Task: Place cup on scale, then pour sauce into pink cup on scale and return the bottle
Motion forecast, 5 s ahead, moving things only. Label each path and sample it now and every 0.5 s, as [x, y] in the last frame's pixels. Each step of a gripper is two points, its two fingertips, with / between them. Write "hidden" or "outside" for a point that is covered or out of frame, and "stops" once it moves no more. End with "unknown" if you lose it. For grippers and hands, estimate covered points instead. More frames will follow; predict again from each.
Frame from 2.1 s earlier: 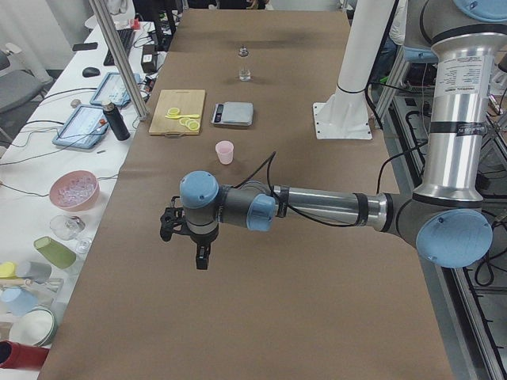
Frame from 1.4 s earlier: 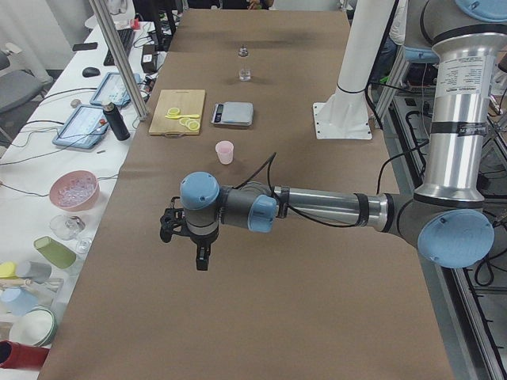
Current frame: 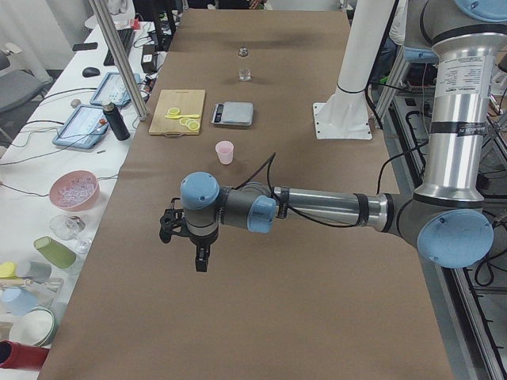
pink cup: [225, 152] [225, 152] [225, 152] [225, 152] [225, 152] [225, 152] [225, 152] [224, 150] [223, 147] [226, 131] [229, 116]
robot's left gripper: [204, 266]/[207, 239] [192, 241]/[195, 216] [209, 185]/[209, 166] [228, 156]/[227, 140] [228, 157]/[227, 142] [225, 159]/[224, 147] [225, 158]/[225, 153] [226, 158]/[226, 154] [223, 150]/[223, 150] [218, 123]/[218, 123] [229, 102]/[228, 102]
robot's right gripper: [250, 4]/outside [249, 3]/outside [247, 2]/outside [246, 2]/outside [246, 1]/outside [245, 1]/outside [245, 1]/outside [245, 1]/outside [243, 0]/outside outside outside

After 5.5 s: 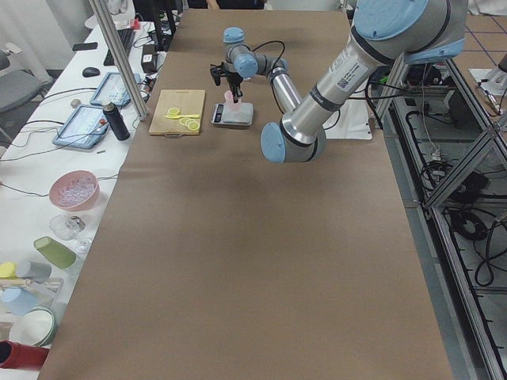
robot's left gripper: [236, 103]/[236, 102] [236, 105]/[236, 104] [238, 106]/[237, 104] [236, 112]/[231, 99] [231, 126]/[226, 112] [229, 134]/[226, 120] [230, 139]/[226, 125] [229, 143]/[226, 129] [229, 145]/[225, 131] [227, 147]/[224, 134] [226, 150]/[222, 136]
robot's right gripper: outside outside outside outside outside [253, 15]/[251, 8] [263, 29]/[259, 19] [264, 40]/[260, 30] [260, 52]/[255, 43] [256, 61]/[252, 52] [253, 65]/[248, 56]

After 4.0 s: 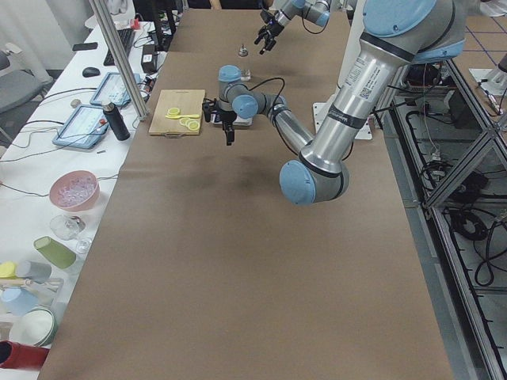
clear glass sauce bottle: [244, 65] [244, 65] [244, 65] [244, 65] [244, 65] [239, 63] [235, 61] [230, 61] [227, 63] stops
robot's left gripper: [229, 145]/[225, 131] [227, 147]/[224, 133] [226, 150]/[222, 136] [226, 150]/[222, 136] [225, 151]/[222, 137] [225, 151]/[222, 137] [224, 151]/[221, 137] [219, 153]/[217, 139] [215, 158]/[214, 144] [215, 163]/[214, 149] [215, 166]/[214, 152]
robot's right gripper: [260, 51]/[256, 42] [256, 61]/[252, 52] [253, 65]/[249, 56] [250, 69]/[245, 59] [246, 69]/[241, 59] [243, 68]/[239, 60] [235, 66]/[232, 58] [225, 64]/[222, 55] [225, 70]/[221, 58] [227, 66]/[223, 54] [226, 63]/[222, 52]

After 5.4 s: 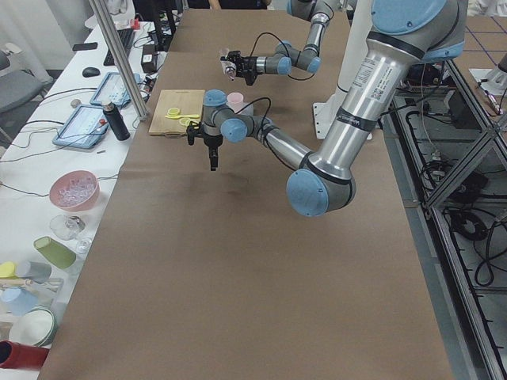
clear glass sauce bottle: [228, 65] [228, 66] [228, 66] [228, 65] [227, 59] [226, 53] [225, 47] [227, 42] [229, 37] [231, 37] [233, 42]
robot's right gripper: [224, 66]/[220, 56] [224, 67]/[221, 57] [224, 66]/[221, 57] [224, 65]/[221, 57] [223, 67]/[221, 57] [223, 70]/[220, 58] [221, 51]/[217, 39] [221, 41]/[219, 30] [225, 39]/[224, 30] [228, 37]/[227, 30] [228, 43]/[228, 37]

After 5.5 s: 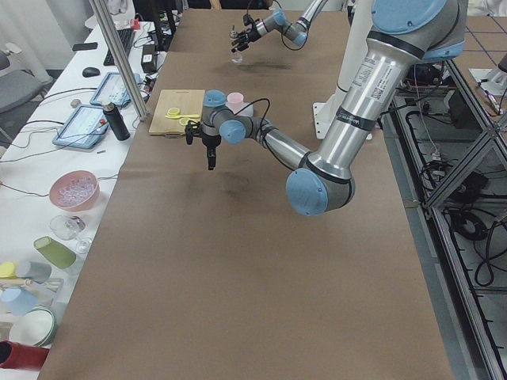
clear glass sauce bottle: [235, 47] [238, 50] [239, 52] [240, 54] stops
robot's right gripper: [232, 49]/[232, 43] [234, 51]/[233, 45] [236, 54]/[235, 48] [237, 56]/[236, 50] [237, 57]/[236, 51] [237, 59]/[236, 53] [238, 59]/[237, 50] [240, 57]/[239, 48] [247, 49]/[245, 41] [255, 33]/[252, 27] [242, 9]/[241, 5]

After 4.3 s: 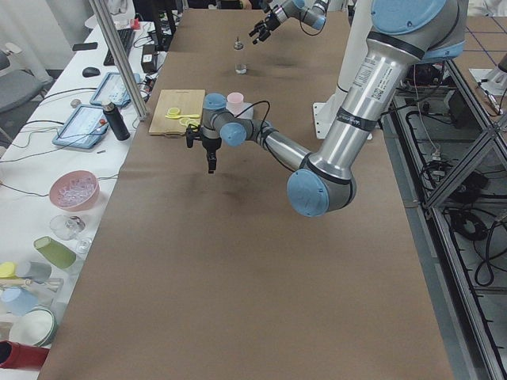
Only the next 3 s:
robot's left gripper: [211, 173]/[209, 158] [211, 172]/[210, 157] [211, 166]/[210, 151] [190, 176]/[191, 160] [172, 209]/[176, 189] [175, 248]/[178, 223] [180, 271]/[185, 244]
robot's right gripper: [253, 41]/[250, 33] [249, 22]/[247, 16] [239, 2]/outside [244, 5]/outside [249, 6]/outside stops

